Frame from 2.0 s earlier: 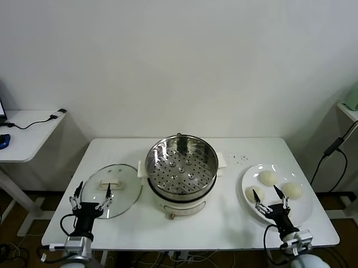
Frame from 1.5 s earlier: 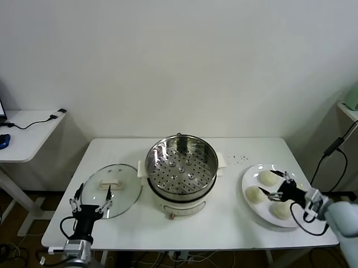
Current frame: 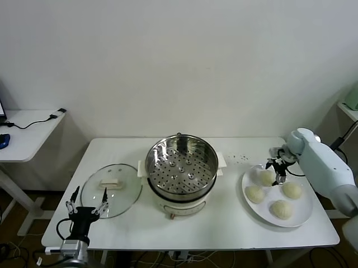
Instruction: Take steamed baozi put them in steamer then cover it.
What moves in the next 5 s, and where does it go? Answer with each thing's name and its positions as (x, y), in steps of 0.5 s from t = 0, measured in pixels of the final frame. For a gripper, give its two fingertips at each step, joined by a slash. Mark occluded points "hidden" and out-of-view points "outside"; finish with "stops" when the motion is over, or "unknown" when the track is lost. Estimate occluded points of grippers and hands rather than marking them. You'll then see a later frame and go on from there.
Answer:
white baozi: (268, 178) (266, 178) (264, 167) (232, 135) (203, 132) (181, 150) (182, 156) stops
robot's left gripper: (79, 185)/(105, 186) (78, 185)/(104, 187) (77, 186)/(103, 187) (76, 187)/(102, 189) stops
robot's right gripper: (265, 171)/(271, 187) (265, 173)/(270, 186) (258, 156)/(265, 168) (215, 121)/(229, 130) (179, 135)/(196, 138) (174, 154)/(190, 155) (173, 155)/(192, 156) (182, 141)/(202, 146) (226, 134)/(236, 152) (253, 166)/(258, 185) (256, 183)/(260, 201)

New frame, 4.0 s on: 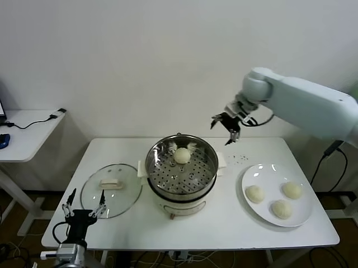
white baozi: (255, 194) (255, 194) (255, 194) (255, 194) (255, 190) (234, 174) (200, 152) (169, 147) (164, 165) (164, 170) (164, 171)
robot's left gripper: (76, 187)/(102, 188) (75, 187)/(102, 189) (75, 188)/(102, 190) (75, 189)/(102, 190) (76, 189)/(102, 190) (79, 189)/(106, 190) (82, 189)/(108, 191) (79, 191)/(106, 192) stops
robot's right gripper: (226, 134)/(236, 152) (253, 166)/(258, 185) (256, 183)/(260, 201) (254, 187)/(258, 204) (255, 186)/(258, 201) (246, 146)/(249, 160) (200, 121)/(202, 137) (169, 147)/(172, 162) (165, 163)/(168, 178) (165, 160)/(169, 178) (195, 144)/(201, 164)

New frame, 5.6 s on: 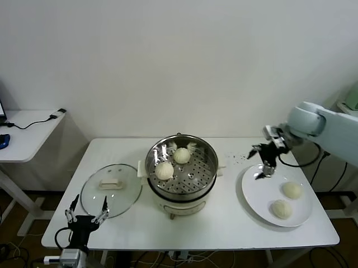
white baozi: (281, 209) (281, 209) (281, 209) (280, 208) (267, 181) (233, 161) (200, 152) (188, 178) (184, 184) stops
robot's right gripper: (255, 166)/(261, 187) (276, 192)/(283, 212) (277, 198)/(284, 218) (277, 201)/(283, 217) (260, 173)/(269, 188) (220, 137)/(236, 146) (186, 158)/(205, 161) (178, 184)/(197, 184) (174, 185)/(197, 184) (191, 152)/(212, 159) (244, 139)/(254, 158)

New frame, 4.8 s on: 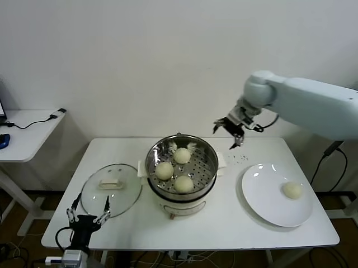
white baozi: (292, 190) (292, 190) (292, 190) (291, 190) (286, 180) (280, 170) (257, 162) (224, 155) (197, 152) (197, 164) (197, 166)
robot's left gripper: (81, 192)/(107, 194) (81, 192)/(108, 195) (81, 192)/(108, 195) (81, 194)/(107, 197) (81, 194)/(107, 197) (82, 195)/(108, 197) (88, 195)/(114, 198) (89, 194)/(115, 198) (87, 193)/(113, 197) stops
robot's right gripper: (221, 134)/(236, 151) (269, 156)/(276, 175) (290, 175)/(297, 194) (288, 181)/(294, 199) (288, 184)/(293, 199) (283, 173)/(286, 188) (248, 141)/(250, 156) (212, 133)/(215, 148) (197, 150)/(201, 165) (197, 160)/(201, 176) (196, 156)/(200, 174)

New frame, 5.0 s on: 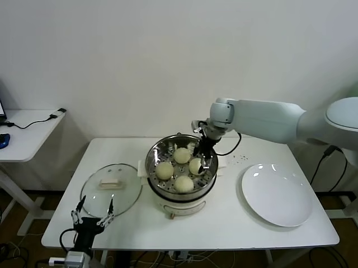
glass lid with white handle: (111, 191) (111, 191) (111, 191) (111, 191) (111, 191) (111, 191) (111, 191) (111, 191) (111, 190) (102, 187) (88, 181)
robot's left gripper: (86, 194)/(111, 197) (83, 192)/(109, 196) (82, 186)/(109, 190) (79, 178)/(105, 186) (89, 177)/(100, 192) (103, 178)/(107, 192) (110, 173)/(113, 187) (106, 168)/(110, 182) (106, 166)/(110, 176) (107, 170)/(108, 173) (92, 164)/(93, 165)
robot's right gripper: (196, 156)/(200, 174) (196, 136)/(197, 155) (204, 116)/(195, 135) (227, 118)/(211, 130) (254, 140)/(236, 147) (271, 160)/(252, 164) (275, 168)/(255, 172) (275, 173)/(256, 177) (274, 175)/(255, 179) stops

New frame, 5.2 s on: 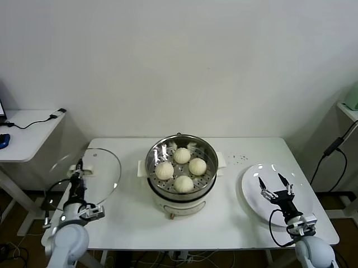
glass lid with white handle: (83, 179) (88, 165) (115, 162) (148, 162) (180, 161) (181, 162) stops
robot's left gripper: (82, 159)/(83, 160) (77, 140)/(78, 142) (119, 135)/(120, 137) (157, 133)/(157, 135) (176, 137)/(177, 139) (181, 140)/(181, 142) (182, 141)/(182, 142) (181, 141)/(181, 143) (181, 142)/(181, 144) (180, 138)/(180, 147) (169, 139)/(173, 156)
robot's right gripper: (275, 175)/(256, 179) (274, 172)/(255, 176) (275, 171)/(256, 176) (277, 174)/(258, 179) (280, 176)/(261, 180) (280, 176)/(261, 181) stops

